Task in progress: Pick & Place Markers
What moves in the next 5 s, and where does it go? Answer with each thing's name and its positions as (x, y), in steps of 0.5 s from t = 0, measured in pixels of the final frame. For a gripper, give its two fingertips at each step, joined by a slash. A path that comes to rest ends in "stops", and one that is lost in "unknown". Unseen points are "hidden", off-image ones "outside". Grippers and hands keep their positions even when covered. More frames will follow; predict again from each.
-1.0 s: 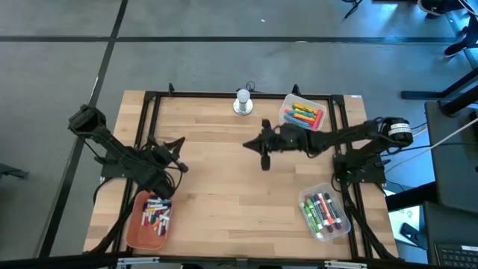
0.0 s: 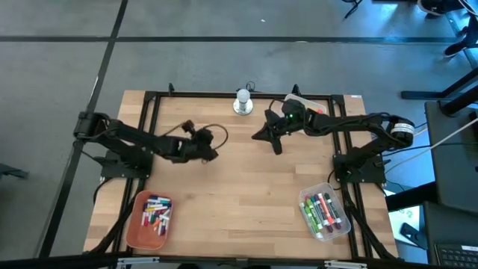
robot's left gripper: (210, 132)/(210, 132) (226, 121)/(226, 121) (195, 115)/(195, 115) (192, 119)/(192, 119) (190, 126)/(190, 126) (183, 126)/(183, 126) (184, 128)/(184, 128) (188, 135)/(188, 135) stops
robot's right gripper: (252, 137)/(252, 136) (260, 132)/(260, 132) (275, 137)/(275, 137) (289, 138)/(289, 137) (292, 142)/(292, 142) (296, 155)/(296, 155) (296, 156)/(296, 156) (296, 152)/(296, 152) (296, 146)/(296, 146) stops

